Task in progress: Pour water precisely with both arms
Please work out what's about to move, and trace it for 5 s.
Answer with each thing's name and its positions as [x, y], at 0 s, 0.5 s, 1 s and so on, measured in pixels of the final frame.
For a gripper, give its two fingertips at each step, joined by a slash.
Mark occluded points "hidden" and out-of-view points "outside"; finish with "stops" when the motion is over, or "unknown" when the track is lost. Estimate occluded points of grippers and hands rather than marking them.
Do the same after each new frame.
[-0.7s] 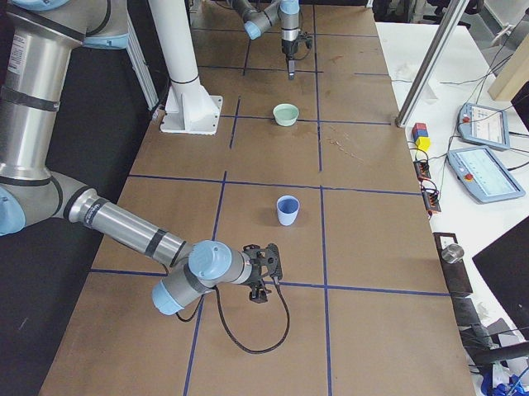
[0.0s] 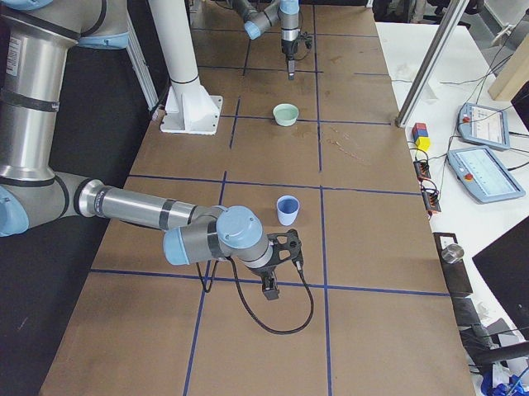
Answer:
pale green bowl: [286, 115] [286, 115] [286, 115] [286, 115] [287, 115] [288, 115] [292, 96] [297, 77] [299, 62] [298, 49] [297, 37]
robot's left gripper: [291, 72]/[293, 80] [287, 80]/[289, 88] [283, 95]/[287, 104] [284, 103]/[288, 111] [286, 108]/[287, 110] [287, 107]/[287, 107] [291, 93]/[291, 94] [298, 72]/[298, 72] [300, 48]/[300, 48] [298, 29]/[298, 29] [298, 26]/[298, 26]
robot's right gripper: [272, 261]/[277, 291] [261, 268]/[262, 299] stops

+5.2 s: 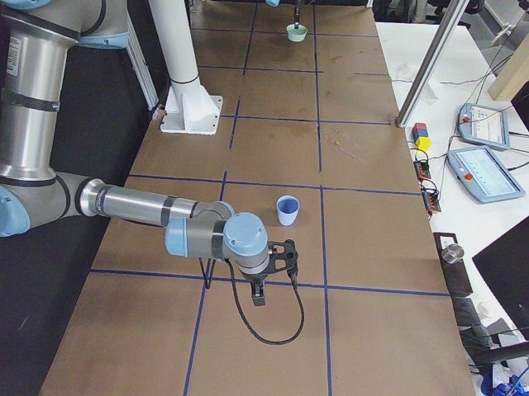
pale green bowl: [297, 32] [298, 36] [299, 40] [298, 45] stops
robot's left gripper: [298, 28]/[298, 28] [300, 29]/[300, 29] [300, 35]/[300, 35] [298, 41]/[298, 41] [297, 39]/[298, 42] [299, 34]/[298, 39] [305, 18]/[302, 24] outside/[301, 1] outside stops

